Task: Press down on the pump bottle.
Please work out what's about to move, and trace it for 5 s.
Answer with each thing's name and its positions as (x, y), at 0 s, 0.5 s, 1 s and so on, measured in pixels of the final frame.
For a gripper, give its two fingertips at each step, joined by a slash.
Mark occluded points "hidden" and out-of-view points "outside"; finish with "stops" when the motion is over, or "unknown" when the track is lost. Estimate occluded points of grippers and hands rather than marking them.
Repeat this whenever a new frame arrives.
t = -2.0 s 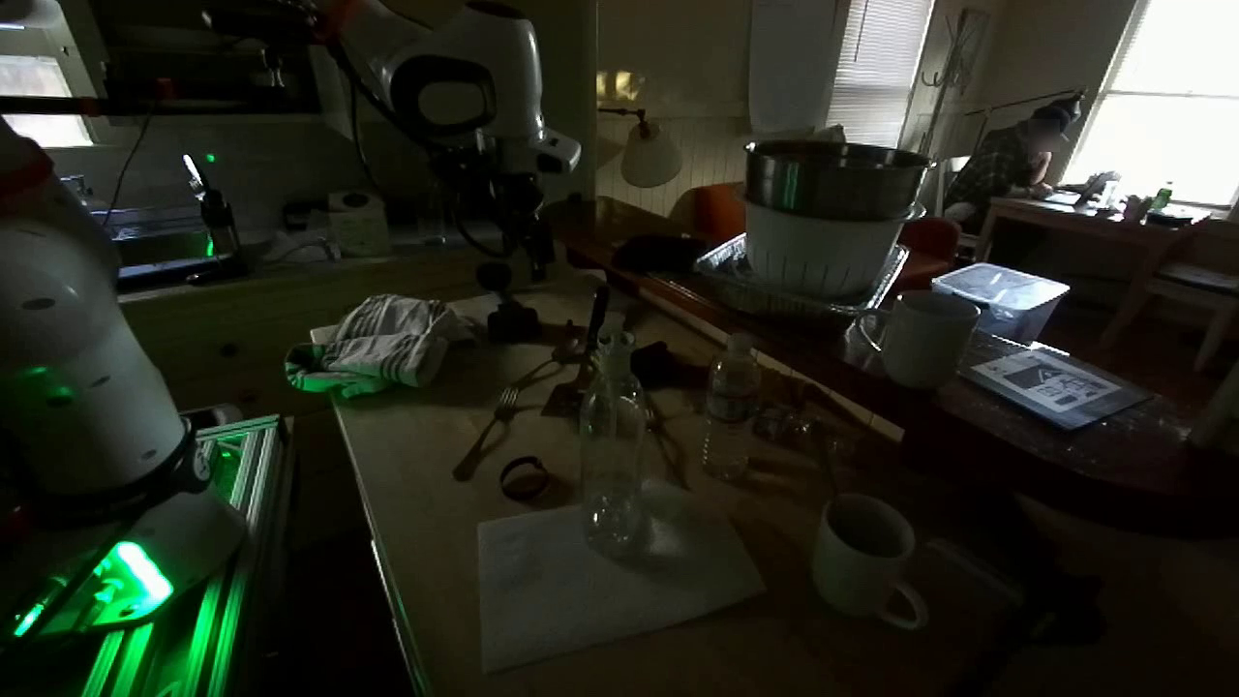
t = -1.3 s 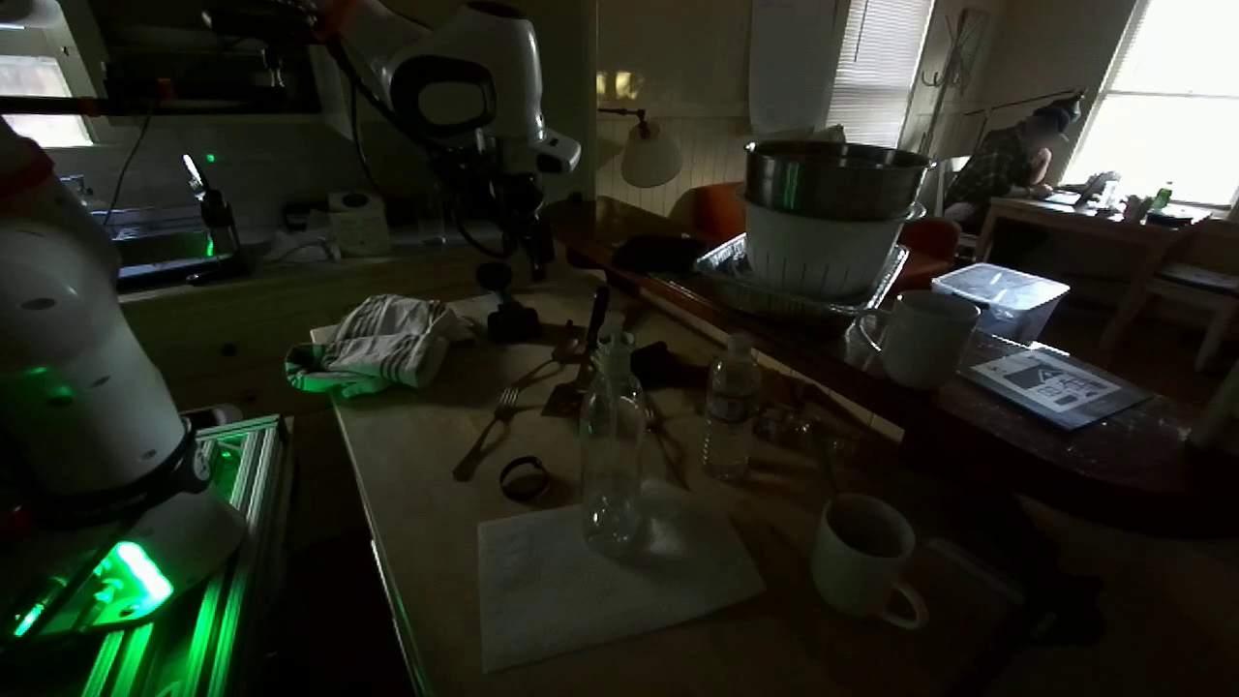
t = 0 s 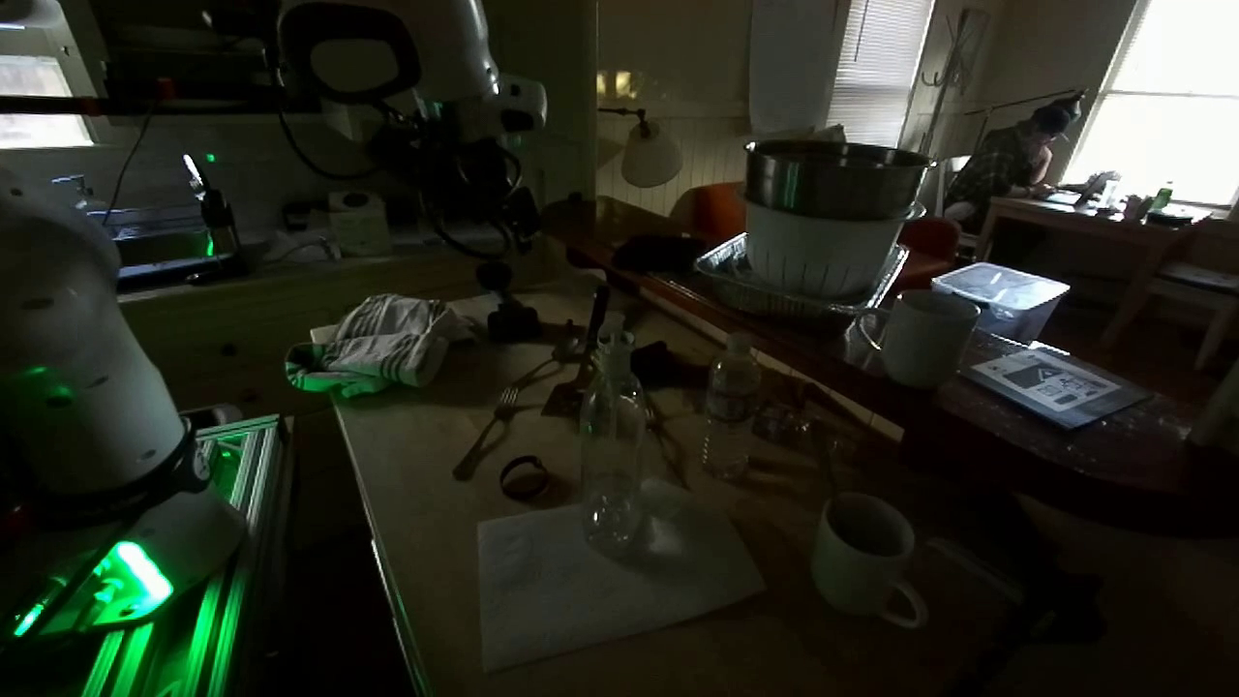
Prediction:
gripper: (523, 251)/(482, 224) (513, 247)/(472, 219) (452, 279)/(405, 243) (481, 223)/(438, 204) (496, 206)/(457, 190) (573, 181)/(547, 171) (609, 222)/(608, 222) (605, 262)/(604, 261) (601, 297)/(601, 297) (603, 300)/(603, 300) (615, 299)/(614, 299)

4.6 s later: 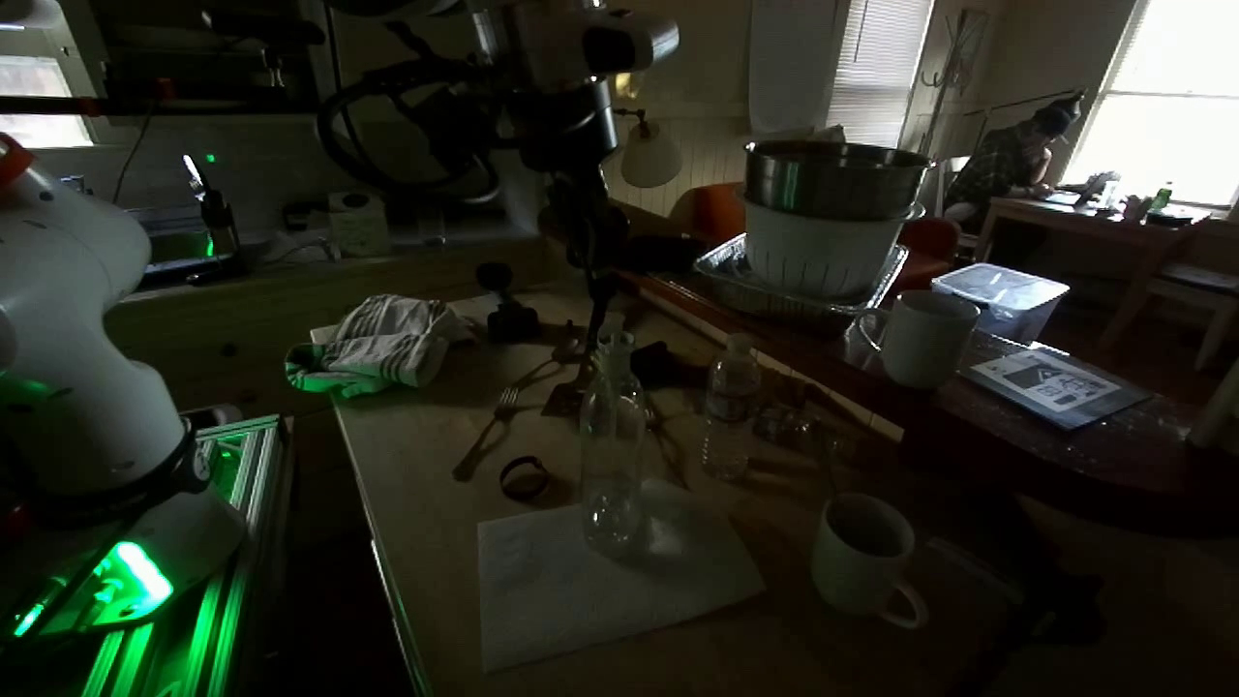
gripper: (603, 299)/(603, 299) (618, 300)/(618, 300) (623, 315)/(623, 315) (622, 317)/(622, 316) (627, 317)/(626, 316) (633, 317)/(632, 317) (617, 316)/(616, 316) stops

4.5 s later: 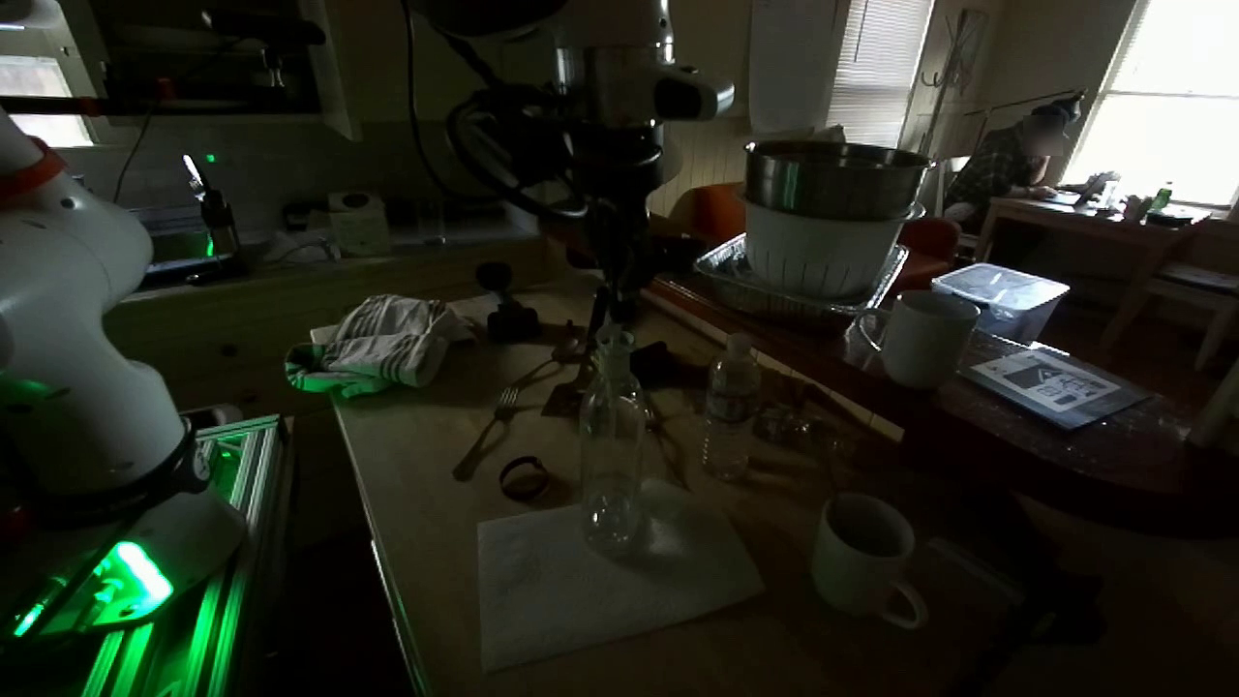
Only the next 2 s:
gripper: (623, 321)/(622, 321) (618, 318)/(617, 317) (610, 283)/(609, 283) (595, 252)/(593, 250) (588, 262)/(561, 246)

